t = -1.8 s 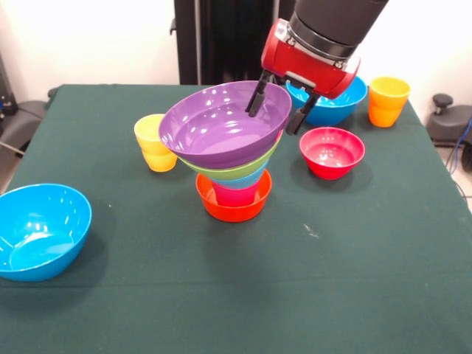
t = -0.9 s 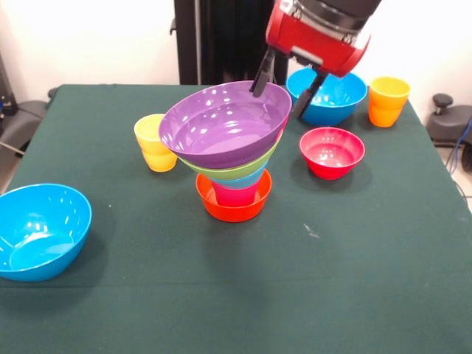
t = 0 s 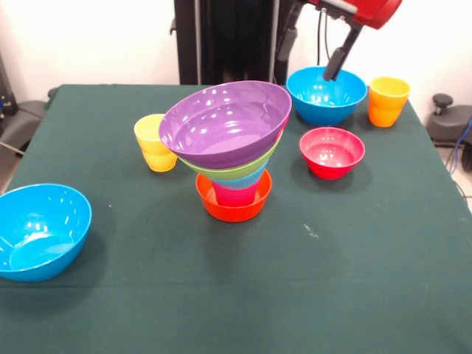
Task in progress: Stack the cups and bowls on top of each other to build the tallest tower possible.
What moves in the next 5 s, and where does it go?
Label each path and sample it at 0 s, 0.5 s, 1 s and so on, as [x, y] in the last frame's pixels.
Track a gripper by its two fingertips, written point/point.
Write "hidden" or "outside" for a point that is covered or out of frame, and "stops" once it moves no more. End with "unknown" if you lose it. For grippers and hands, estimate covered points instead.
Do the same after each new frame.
gripper: [324, 78]/[289, 62] [350, 75]/[314, 61] [380, 66]/[344, 54] [428, 73]/[393, 61] [418, 83]/[387, 71] [378, 88]/[352, 75] [367, 74]/[344, 61] [370, 54]/[347, 41] [360, 66]/[338, 54] [364, 83]/[343, 71] [371, 90]/[349, 78]

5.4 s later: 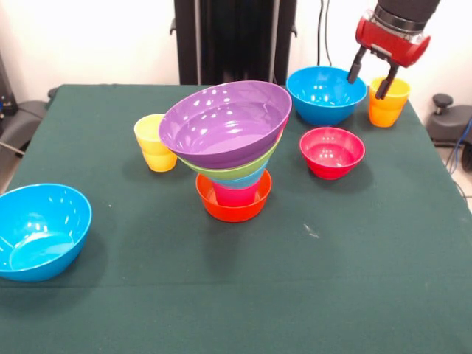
gripper: [375, 95]/[354, 83] [391, 101]/[369, 89] [404, 96]/[382, 84] [407, 94]/[385, 82] [408, 96]/[386, 83] [411, 100]/[390, 88] [415, 102]/[395, 89] [415, 102]/[395, 89] [417, 111]/[396, 98] [411, 114]/[390, 102] [404, 113]/[385, 102]

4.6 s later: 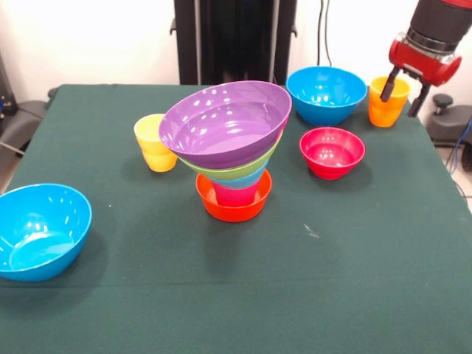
gripper: [409, 114]/[389, 103] [404, 113]/[384, 102] [405, 113]/[385, 101] [405, 111]/[386, 100] [406, 107]/[387, 95] [403, 107]/[384, 94] [406, 103]/[387, 89] [408, 98]/[391, 85] [418, 99]/[401, 85] [423, 104]/[406, 91] [423, 109]/[405, 96]

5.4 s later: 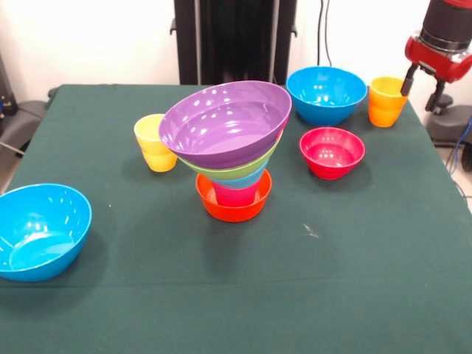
orange cup: [388, 101] [388, 101] [388, 101] [388, 101] [388, 101] [382, 102] [378, 96] [386, 65] [391, 15] [358, 13] [287, 20]
blue bowl: [327, 95] [327, 95] [327, 95] [327, 95] [327, 95] [316, 95] [311, 94] stops
gripper: [427, 109]/[408, 97] [419, 107]/[402, 95] [413, 107]/[396, 95] [408, 109]/[391, 97] [406, 110]/[390, 97] [400, 117]/[384, 105] [389, 109]/[389, 109] [393, 89]/[393, 89] [408, 34]/[408, 34] [392, 18]/[392, 18] [325, 30]/[325, 30]

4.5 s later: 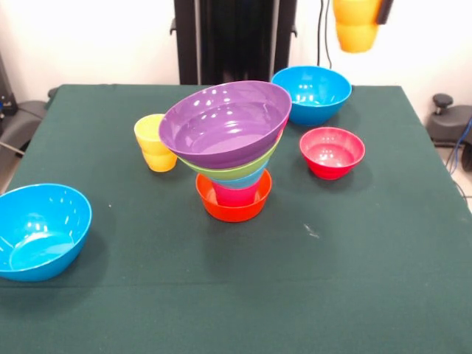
orange cup: [358, 13] [287, 20] [253, 8] [252, 3] [251, 11] [250, 23] [248, 36] [240, 52] [228, 61] [217, 67] [219, 80]
gripper: [378, 21]/[378, 21] [306, 33]/[306, 33] [270, 3]/[270, 3] outside [283, 19]/[283, 19] [281, 26]/[281, 26] [279, 38]/[279, 38] [271, 57]/[271, 57] [256, 68]/[256, 68] [243, 75]/[243, 75] [246, 87]/[246, 87]

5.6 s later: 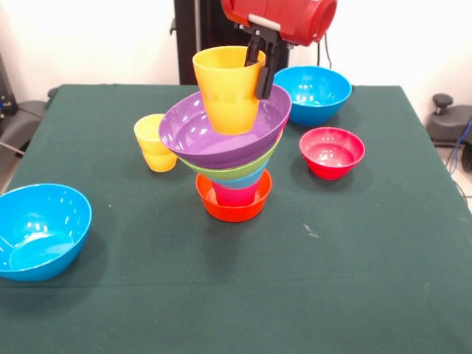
orange cup: [229, 89] [229, 92] [226, 93] [227, 94] [229, 97] [230, 100] [231, 103] [234, 102] [237, 101] stops
gripper: [256, 95]/[256, 95] [255, 100]/[255, 100] [252, 101]/[252, 101] [253, 101]/[253, 101] [255, 104]/[255, 104] [256, 108]/[256, 108] [258, 110]/[258, 110] [260, 109]/[260, 109] [262, 109]/[262, 109] stops

